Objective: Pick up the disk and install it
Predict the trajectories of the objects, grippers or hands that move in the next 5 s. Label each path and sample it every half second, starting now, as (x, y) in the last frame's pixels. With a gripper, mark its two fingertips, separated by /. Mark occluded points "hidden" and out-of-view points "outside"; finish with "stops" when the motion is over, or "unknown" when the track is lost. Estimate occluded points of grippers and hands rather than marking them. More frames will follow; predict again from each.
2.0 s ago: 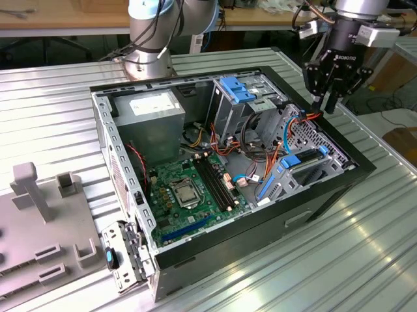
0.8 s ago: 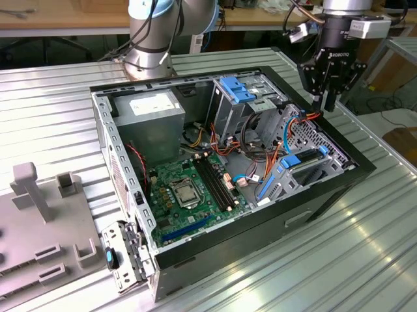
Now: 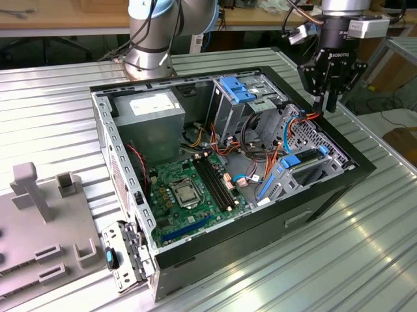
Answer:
gripper: (317, 111)/(329, 110) (316, 112)/(328, 110) (316, 112)/(327, 111) (319, 112)/(324, 112) (320, 112)/(323, 112) (320, 111)/(324, 111) (322, 109)/(325, 109) (325, 112)/(328, 112) stops

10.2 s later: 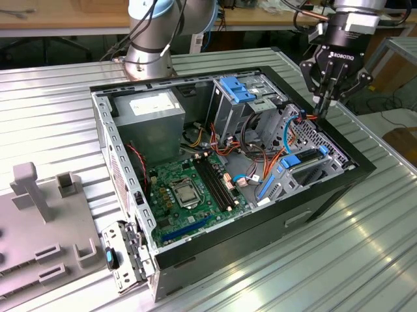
black SATA power connector with colored wires: (319, 117) (316, 116) (315, 116) (314, 116) (316, 119) (317, 121) (319, 124) (320, 126) stops
gripper: (318, 116)/(322, 116) (315, 115)/(319, 116) (313, 115)/(316, 116) (313, 115)/(317, 116) (313, 115)/(316, 116) (316, 119)/(320, 120) (321, 124)/(324, 125) (319, 123)/(322, 125) (320, 125)/(323, 127) stops

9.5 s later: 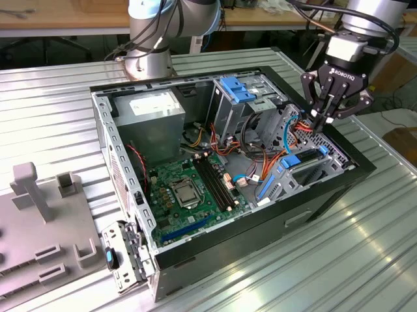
black SATA power connector with colored wires: (314, 131) (313, 132) (312, 134) (312, 134) (312, 134) (312, 134) (313, 135) (314, 136) (316, 140) stops
gripper: (316, 129)/(320, 131) (315, 131)/(318, 132) (314, 132)/(317, 134) (313, 133)/(316, 134) (314, 132)/(317, 134) (314, 132)/(317, 134) (314, 132)/(317, 134) (315, 134)/(318, 136) (318, 137)/(321, 139) stops

